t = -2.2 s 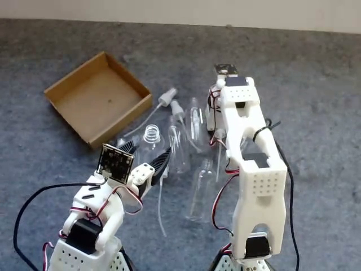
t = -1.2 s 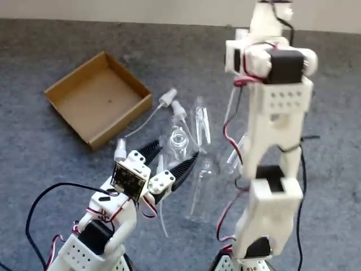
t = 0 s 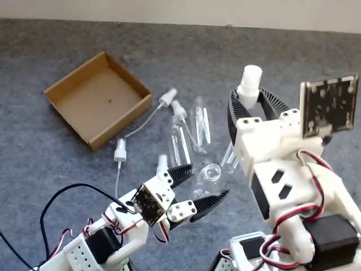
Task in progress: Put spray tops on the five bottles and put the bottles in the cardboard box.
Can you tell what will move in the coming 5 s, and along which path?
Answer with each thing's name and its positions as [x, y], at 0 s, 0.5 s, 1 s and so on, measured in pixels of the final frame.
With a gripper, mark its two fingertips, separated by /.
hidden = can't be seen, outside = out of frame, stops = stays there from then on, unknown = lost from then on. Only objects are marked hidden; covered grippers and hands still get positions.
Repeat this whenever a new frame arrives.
clear plastic bottle: [208, 181] [208, 182] [208, 181] [209, 181] [204, 178] [202, 178] [197, 172] [190, 164] [184, 157] [162, 138] [147, 126]
white spray top with tube: [245, 100] [258, 113] [245, 113] [233, 114] [222, 126] [212, 150] [204, 151] [195, 147] [186, 144] [161, 124] [140, 113]
left gripper: [193, 165]/[230, 190] [193, 167]/[228, 191] [193, 166]/[229, 191] [193, 166]/[229, 190] [190, 163]/[224, 189] [189, 161]/[221, 191] [183, 157]/[216, 182] [175, 152]/[211, 171] [168, 146]/[205, 160] [145, 130]/[184, 136] [126, 120]/[169, 120]
right gripper: [234, 90]/[262, 89] [244, 103]/[274, 102] [233, 104]/[261, 102] [222, 104]/[248, 101] [210, 121]/[235, 116] [202, 149]/[224, 142] [200, 162]/[218, 154] [199, 172]/[214, 163] [197, 182]/[210, 172] [189, 178]/[193, 176] [169, 175]/[173, 172]

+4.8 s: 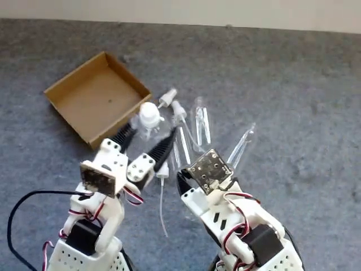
clear plastic bottle: [152, 130] [139, 121] [145, 124] [152, 128] [155, 130] [163, 134] [157, 130] [140, 114] [121, 94] [102, 74] [95, 66]
white spray top with tube: [150, 117] [126, 107] [133, 110] [141, 113] [145, 115] [145, 125] [138, 124] [123, 104] [108, 80] [92, 56] [86, 47]
left gripper: [135, 124]/[176, 126] [114, 114]/[159, 111] [124, 121]/[166, 117] [133, 125]/[174, 123] [136, 127]/[178, 125] [138, 132]/[181, 129] [132, 130]/[174, 126] [118, 112]/[156, 108] [102, 91]/[137, 88] [87, 71]/[117, 67] [81, 62]/[109, 58]
right gripper: [178, 172]/[182, 170] [156, 179]/[159, 176] [149, 172]/[153, 169] [149, 169]/[153, 166] [156, 166]/[160, 162] [166, 159]/[170, 156] [164, 171]/[167, 168] [165, 172]/[168, 169] [167, 169]/[171, 167] [170, 167]/[173, 165] [170, 161]/[173, 159]

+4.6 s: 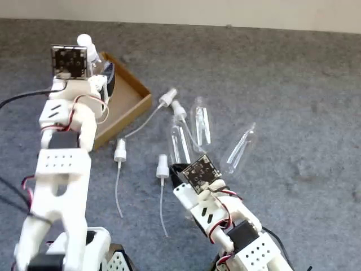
clear plastic bottle: [98, 71] [95, 64] [91, 58] [95, 57] [99, 56] [99, 55] [99, 56] [99, 58] [100, 61] [101, 64] [102, 69]
white spray top with tube: [89, 51] [85, 46] [80, 41] [86, 39] [91, 38] [92, 37] [92, 38] [92, 41] [92, 43] [93, 46] [95, 49]
left gripper: [83, 67]/[113, 63] [81, 61]/[107, 56] [78, 55]/[102, 49] [82, 54]/[107, 49] [85, 53]/[111, 49] [85, 53]/[111, 49] [86, 54]/[111, 50] [86, 56]/[112, 52] [86, 58]/[112, 54] [88, 63]/[113, 60] [90, 72]/[118, 69]
right gripper: [170, 167]/[174, 164] [170, 160]/[173, 158] [169, 154]/[173, 151] stops

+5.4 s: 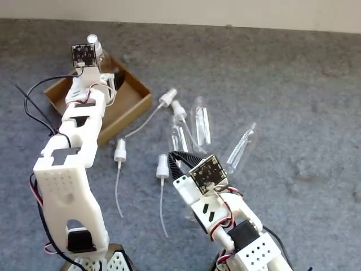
left gripper: [90, 72]/[125, 70] [88, 68]/[124, 67] [84, 77]/[122, 79] [116, 104]/[152, 109] [147, 126]/[179, 132] [161, 132]/[191, 139] [166, 134]/[197, 140] [166, 135]/[191, 139] [166, 134]/[187, 137] [167, 130]/[186, 134] [166, 136]/[186, 137]
right gripper: [169, 154]/[173, 151] [169, 154]/[173, 151] [180, 148]/[183, 146] [205, 140]/[209, 138] [228, 134]/[232, 133] [242, 133]/[246, 132] [247, 133]/[251, 132] stops

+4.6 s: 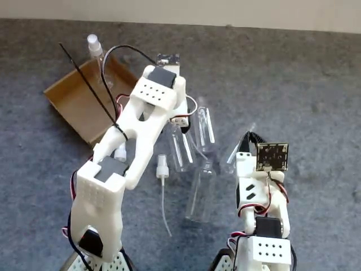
clear plastic bottle: [180, 145] [178, 146] [176, 147] [174, 148] [169, 144] [163, 138] [164, 139] [163, 139] [163, 134] [165, 114] [157, 117]
white spray top with tube: [163, 185] [163, 185] [163, 186] [162, 186] [159, 187] [154, 189] stops
left gripper: [168, 130]/[186, 133] [166, 138]/[186, 138] [164, 146]/[187, 143] [162, 154]/[187, 148] [158, 146]/[183, 152] [152, 139]/[178, 149] [153, 139]/[184, 149] [153, 139]/[181, 145] [154, 132]/[177, 138] [156, 112]/[183, 119] [146, 114]/[177, 122]
right gripper: [247, 133]/[251, 132] [247, 133]/[251, 132] [247, 133]/[251, 132] [247, 133]/[251, 132] [247, 133]/[251, 132] [247, 133]/[251, 132] [247, 133]/[251, 132] [247, 133]/[251, 132] [247, 133]/[251, 132] [246, 135]/[250, 134] [243, 145]/[247, 144]

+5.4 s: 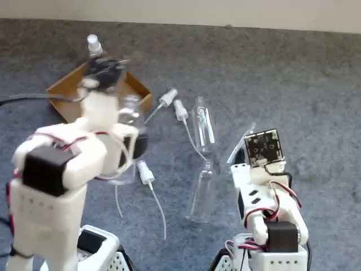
clear plastic bottle: [126, 141] [83, 152] [71, 158] [67, 161] [50, 167] [39, 171] [37, 172] [60, 162] [90, 149] [121, 139] [165, 145]
white spray top with tube: [152, 190] [152, 190] [152, 190] [152, 190] [152, 190] [153, 190] [153, 189] [174, 164] [199, 132] [224, 111] [247, 128]
left gripper: [113, 141]/[146, 143] [71, 156]/[104, 151] [58, 161]/[90, 156] [55, 164]/[85, 158] [39, 171]/[68, 160] [29, 176]/[58, 164] [27, 177]/[56, 164] [48, 164]/[79, 155] [75, 148]/[107, 142] [105, 134]/[140, 134] [151, 133]/[186, 143]
right gripper: [241, 149]/[246, 147] [210, 156]/[217, 153] [171, 167]/[183, 158] [146, 166]/[161, 155] [139, 169]/[155, 158] [139, 176]/[155, 166] [140, 178]/[153, 170] [161, 153]/[177, 146] [186, 122]/[208, 115] [210, 100]/[237, 94] [233, 115]/[263, 112]

